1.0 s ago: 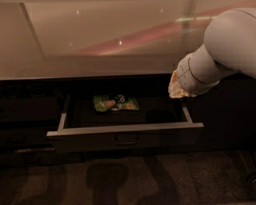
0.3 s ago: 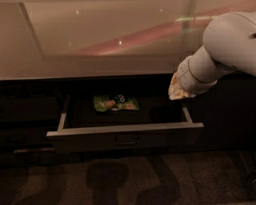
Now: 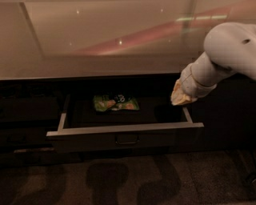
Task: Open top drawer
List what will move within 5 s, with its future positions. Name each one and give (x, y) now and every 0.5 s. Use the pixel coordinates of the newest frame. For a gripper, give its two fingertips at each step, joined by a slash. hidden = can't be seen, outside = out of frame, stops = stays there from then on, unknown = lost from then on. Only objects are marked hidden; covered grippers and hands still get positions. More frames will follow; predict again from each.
dark gray drawer: (126, 122) (126, 122) (126, 122) (126, 122) (126, 122) (126, 122) (126, 122) (126, 124) (126, 127) (127, 134) (127, 142)
green chip bag: (116, 102) (116, 102) (116, 102) (116, 102) (116, 102) (116, 102) (116, 103) (116, 104) (116, 106) (117, 115) (117, 124)
robot gripper: (173, 104)/(172, 99) (169, 118)/(167, 113) (167, 122)/(166, 117) (167, 121)/(165, 117) (167, 121)/(165, 117) (166, 122)/(165, 118) (166, 124)/(165, 120) (166, 126)/(165, 122) (165, 129)/(164, 125) (166, 140)/(164, 135) (166, 151)/(164, 146)

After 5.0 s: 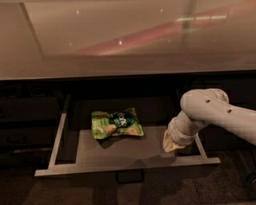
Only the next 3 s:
dark gray drawer: (127, 142) (127, 142) (127, 142) (128, 149) (128, 151) stops
green chip bag: (117, 124) (117, 124) (117, 124) (117, 131) (117, 134) stops
robot gripper: (166, 151)/(164, 146) (166, 151)/(164, 146) (166, 151)/(164, 146) (175, 165)/(159, 131) (178, 169)/(157, 126) (178, 165)/(156, 122) (177, 159)/(155, 115)

